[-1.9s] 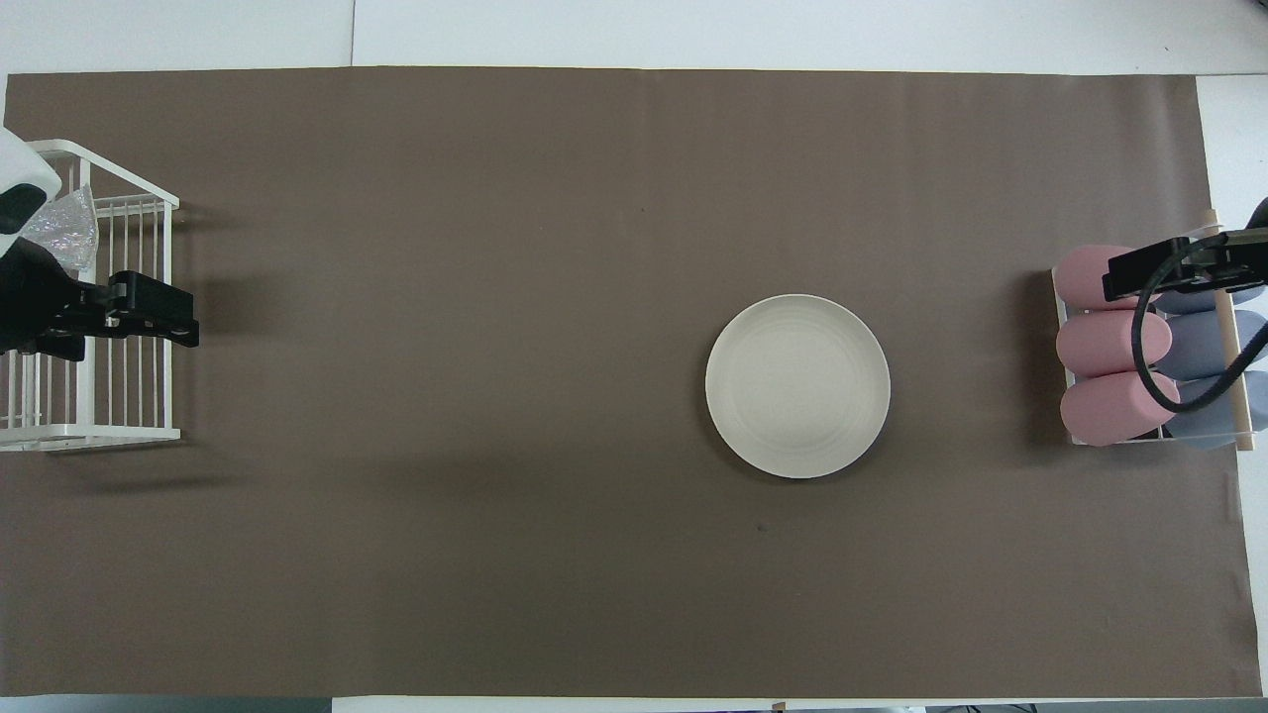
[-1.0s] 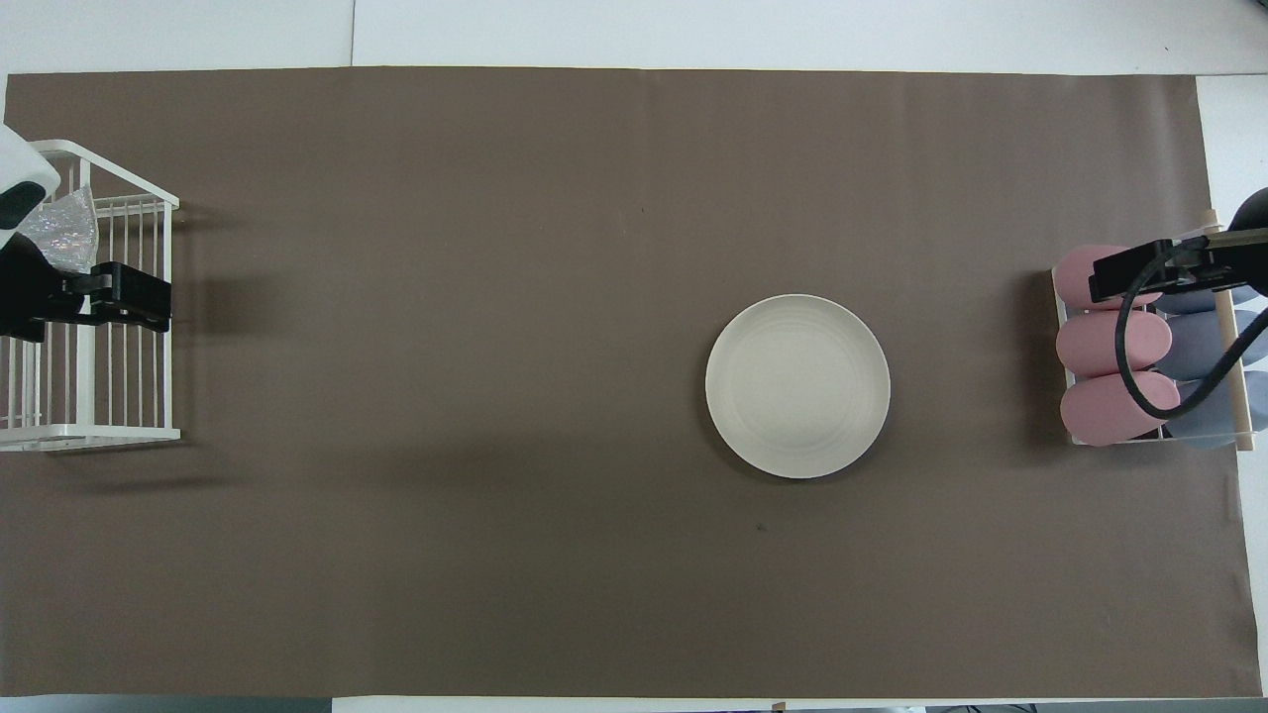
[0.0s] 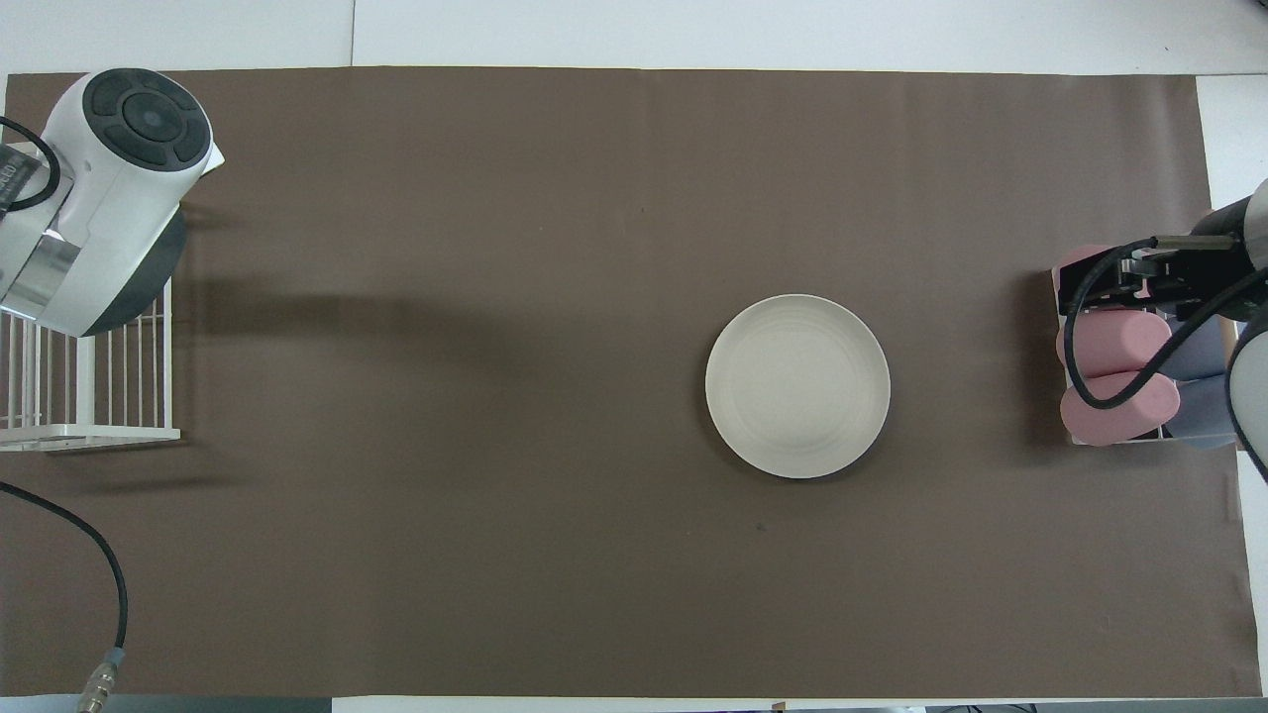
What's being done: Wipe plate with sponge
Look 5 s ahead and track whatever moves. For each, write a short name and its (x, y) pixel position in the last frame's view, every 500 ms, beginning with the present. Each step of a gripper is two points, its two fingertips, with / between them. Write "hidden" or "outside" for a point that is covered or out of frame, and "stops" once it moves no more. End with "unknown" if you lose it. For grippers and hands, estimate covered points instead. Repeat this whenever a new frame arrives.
silver mesh sponge: hidden hidden hidden hidden hidden (185, 291) (307, 323) (434, 335) (513, 362) (574, 394) (599, 408)
robot's left gripper: (117, 228)/(5, 205) (113, 222)/(4, 201) (76, 220)/(32, 213) (59, 213)/(55, 212) (51, 215)/(47, 215) (164, 254)/(160, 255) (288, 285)/(286, 287) (390, 301)/(390, 303) (469, 341)/(469, 343) (543, 376)/(543, 377) (560, 386)/(560, 387)
robot's right gripper: (1177, 306)/(1066, 301) (1154, 321)/(1043, 316) (1148, 320)/(1039, 315) (1116, 324)/(1009, 301) (1070, 348)/(975, 296) (975, 385)/(900, 306) (904, 404)/(857, 307) (877, 414)/(839, 312) (786, 439)/(747, 336) (694, 464)/(659, 365) (665, 448)/(635, 350)

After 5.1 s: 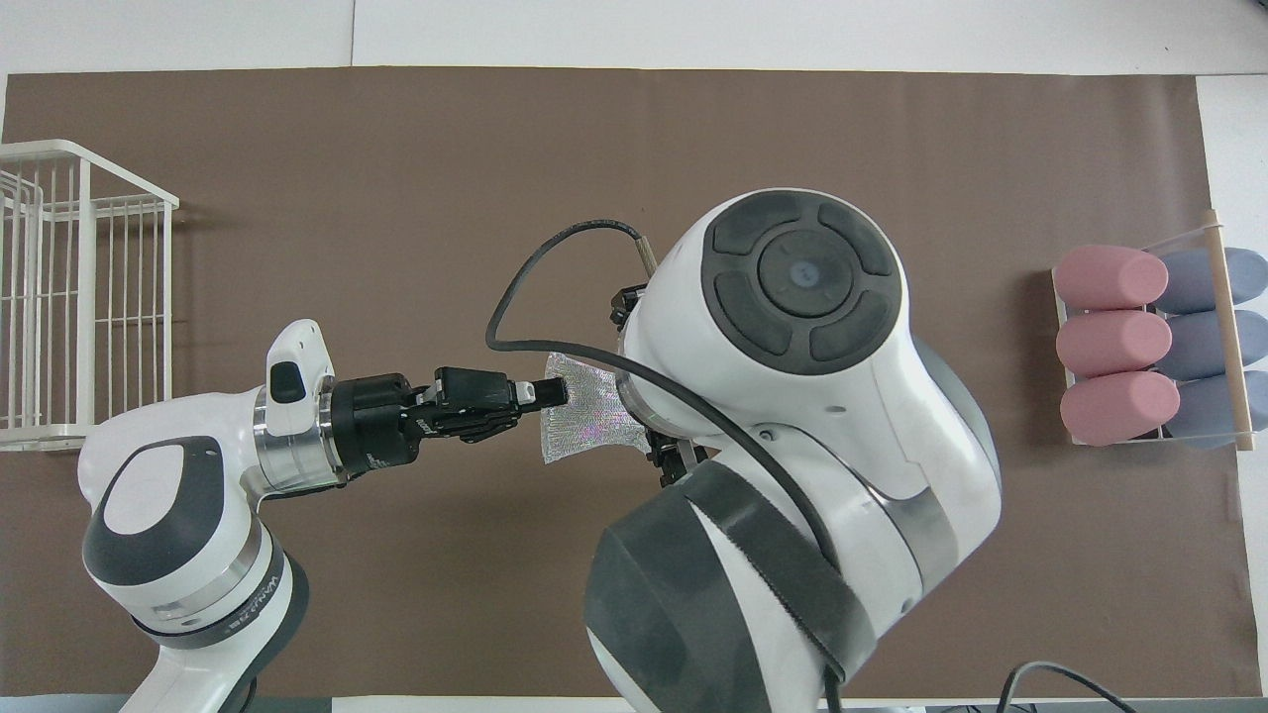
silver mesh sponge: (602, 410) (600, 410) (596, 412) (588, 414) (583, 417) (606, 426) (685, 394) (732, 409) (778, 415) (808, 412) (829, 401)
robot's left gripper: (560, 386)/(560, 387) (560, 389)/(560, 390) (560, 390)/(560, 391) (563, 394)/(563, 395) (564, 396)/(565, 398) (551, 383)/(556, 411) (541, 380)/(545, 411) (509, 390)/(486, 421) (456, 390)/(411, 413) (452, 416)/(388, 425) (446, 432)/(375, 436)
robot's right gripper: (661, 448)/(633, 349) (626, 451)/(607, 353) (627, 472)/(608, 381) (618, 437)/(613, 414) (618, 427)/(617, 422) (629, 430)/(628, 424) (717, 382)/(715, 377) (753, 406)/(751, 402) (795, 413)/(793, 409) (827, 398)/(825, 395) (856, 388)/(853, 384)

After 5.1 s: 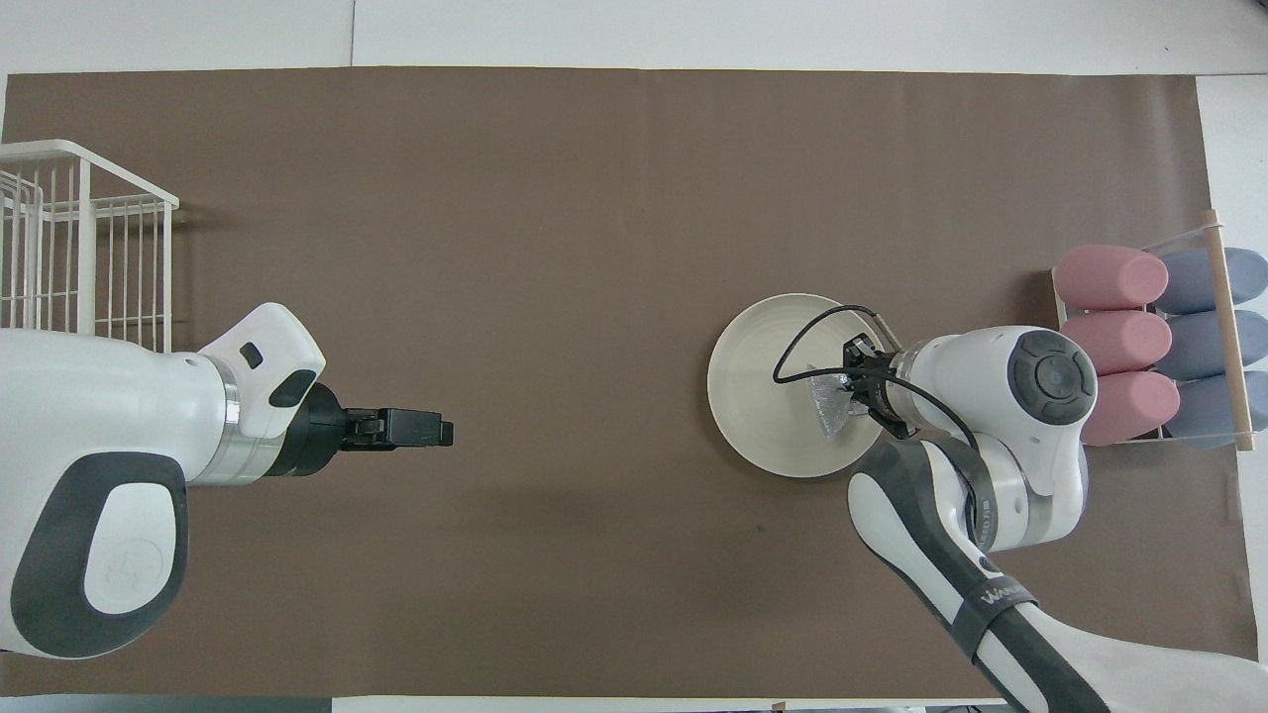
silver mesh sponge: (832, 400) (734, 394) (806, 369) (813, 365) (752, 384) (746, 387) (786, 374) (726, 376) (639, 383) (585, 378) (584, 378)
robot's left gripper: (445, 432)/(375, 436) (443, 429)/(372, 434) (446, 424)/(374, 430) (445, 415)/(374, 421) (429, 396)/(359, 411) (402, 378)/(333, 397) (446, 359)/(393, 388) (525, 354)/(497, 383) (565, 375)/(545, 397) (571, 378)/(552, 391) (609, 392)/(599, 395)
robot's right gripper: (849, 388)/(847, 385) (753, 388)/(751, 385) (814, 361)/(812, 357) (842, 354)/(840, 351) (754, 383)/(753, 380) (752, 392)/(751, 388) (810, 359)/(808, 355) (779, 360)/(777, 355) (646, 379)/(645, 373) (628, 379)/(626, 373) (630, 376)/(629, 370)

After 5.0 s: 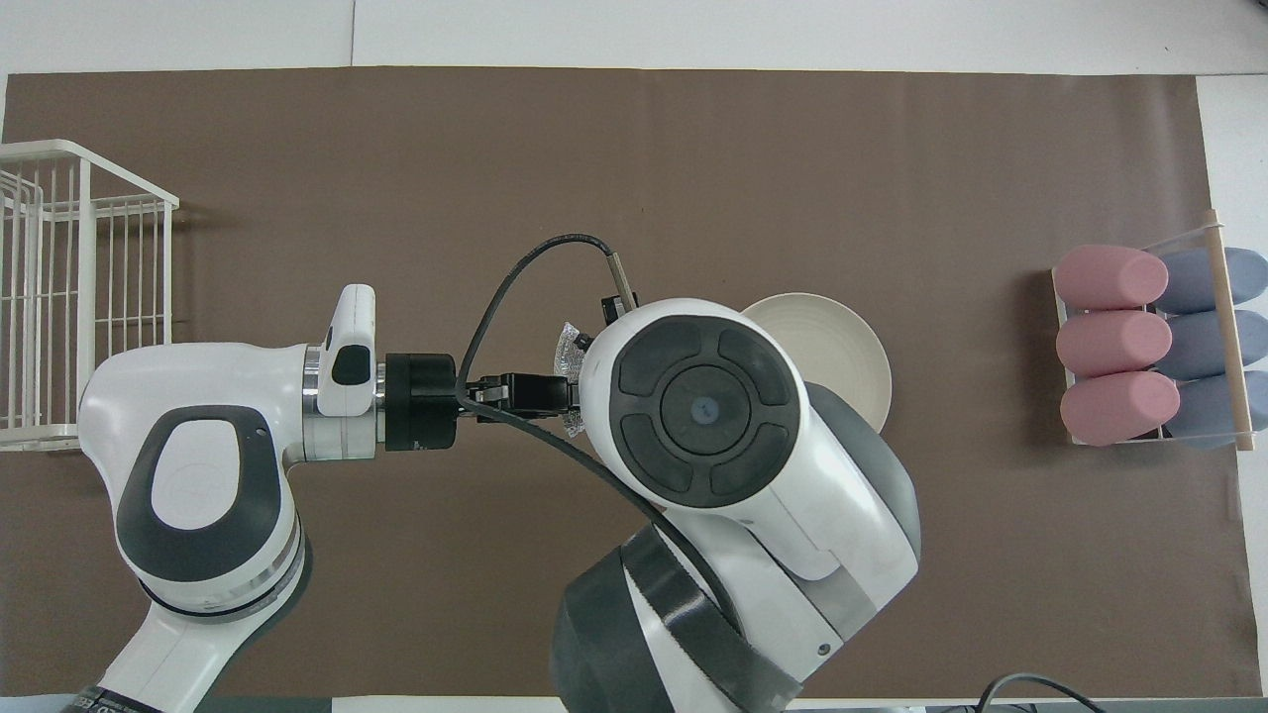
silver mesh sponge: (584, 378) (583, 376) (565, 368) (522, 364) (454, 404) hidden hidden (32, 261) hidden hidden hidden
robot's left gripper: (609, 392)/(599, 396) (599, 389)/(596, 390) (582, 384)/(580, 386) (521, 374)/(517, 375) (447, 420)/(441, 421) (317, 425)/(309, 424) (175, 366)/(167, 364) (71, 285)/(64, 283) (40, 265)/(33, 263) (63, 268)/(47, 263) (98, 276)/(21, 252)
robot's right gripper: (630, 376)/(629, 370) (630, 380)/(626, 364) (701, 386)/(658, 297) (965, 346)/(867, 300) (1138, 302)/(1028, 295) (1124, 298)/(1014, 301) (1176, 306)/(1066, 303) (1266, 285)/(1152, 294) stops

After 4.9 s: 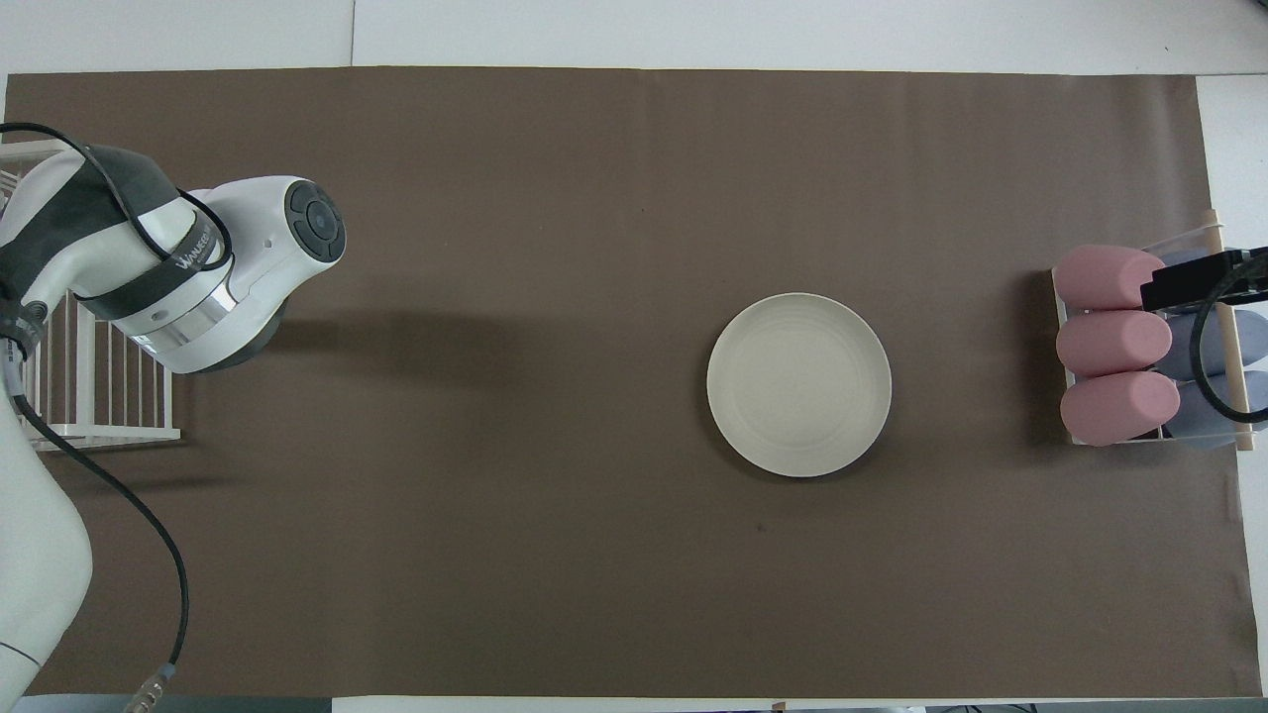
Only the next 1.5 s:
robot's left gripper: (91, 274)/(26, 255) (123, 280)/(25, 251) (159, 258)/(43, 252) (128, 279)/(14, 307)

